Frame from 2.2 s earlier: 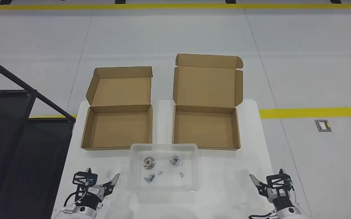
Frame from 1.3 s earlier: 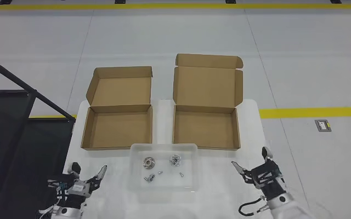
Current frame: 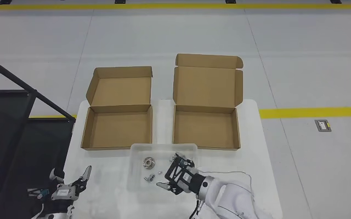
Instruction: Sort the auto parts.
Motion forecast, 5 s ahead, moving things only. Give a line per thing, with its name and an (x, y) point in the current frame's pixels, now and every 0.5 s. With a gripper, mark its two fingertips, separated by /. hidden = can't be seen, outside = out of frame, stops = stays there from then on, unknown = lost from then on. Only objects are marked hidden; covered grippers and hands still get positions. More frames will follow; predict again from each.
round silver hub with holes: (175, 160) (175, 160) hidden hidden hidden hidden hidden hidden hidden (190, 119) (190, 119)
robot's right gripper: (157, 187)/(178, 153) (154, 185)/(174, 155) (159, 181)/(179, 154) (165, 175)/(185, 151) (170, 165)/(180, 155) (161, 161)/(169, 149) (180, 127)/(189, 118) (184, 118)/(193, 111) (184, 119)/(193, 112) (185, 120)/(194, 116) (184, 122)/(198, 115)

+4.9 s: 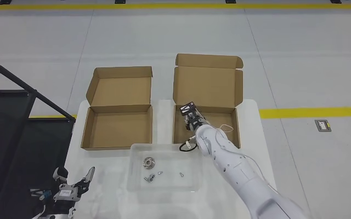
robot's right gripper: (186, 121)/(196, 116) (179, 120)/(202, 110) (169, 133)/(195, 113) (162, 156)/(180, 127) (160, 167)/(174, 135) (163, 182)/(178, 150) (164, 180)/(183, 152) (169, 181)/(187, 162) (174, 180)/(188, 168) (177, 180)/(187, 172) (178, 179)/(187, 172)

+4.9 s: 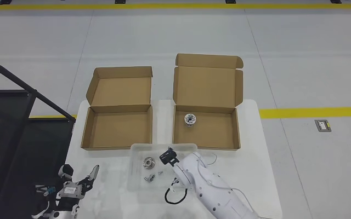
robot's right gripper: (178, 179)/(187, 172) (181, 176)/(183, 174) (173, 168)/(174, 168) (181, 147)/(181, 146) (189, 135)/(189, 135) (194, 132)/(195, 132) (196, 132)/(196, 132) (194, 133)/(201, 131) (192, 128)/(200, 125) (188, 132)/(197, 127) (164, 159)/(174, 142)

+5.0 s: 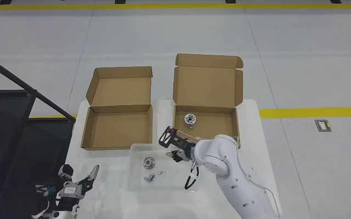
robot's right gripper: (166, 157)/(175, 141) (159, 170)/(173, 139) (157, 184)/(163, 150) (157, 183)/(162, 157) (157, 180)/(160, 163) (158, 179)/(160, 166) (159, 175)/(160, 169) (160, 171)/(160, 170) (156, 154)/(156, 153) (172, 145)/(172, 144) (180, 136)/(180, 136)

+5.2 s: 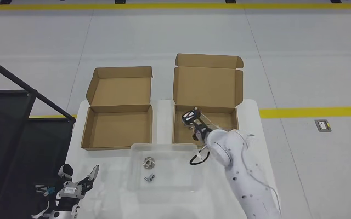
robot's left gripper: (65, 165)/(100, 167) (65, 165)/(100, 167) (65, 165)/(100, 167) (65, 165)/(100, 167) (65, 165)/(100, 167) (65, 165)/(100, 167) (65, 165)/(100, 167) (90, 154)/(123, 172) (114, 151)/(138, 181) (116, 152)/(140, 183) (133, 148)/(145, 184)
robot's right gripper: (194, 129)/(195, 129) (204, 128)/(205, 128) (208, 128)/(209, 128) (205, 130)/(212, 126) (202, 124)/(209, 121) (196, 130)/(204, 124) (186, 146)/(208, 124) (180, 161)/(199, 127) (181, 179)/(199, 138) (181, 179)/(199, 138) (196, 191)/(213, 146)

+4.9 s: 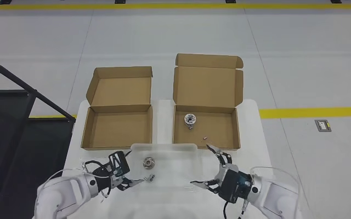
metal impeller: (149, 163) (149, 163) (149, 163) (149, 163) (149, 163) (149, 163) (149, 163) (149, 163) (151, 162) (145, 155) (128, 143)
robot's left gripper: (129, 148)/(143, 184) (147, 151)/(153, 189) (147, 152)/(153, 189) (152, 154)/(152, 188) (147, 154)/(146, 181) (149, 153)/(149, 172) (150, 155)/(150, 169) (150, 158)/(150, 165) (153, 159)/(153, 164) (154, 157)/(154, 162) (109, 130)/(112, 135)
robot's right gripper: (190, 186)/(208, 143) (211, 193)/(230, 149) stops

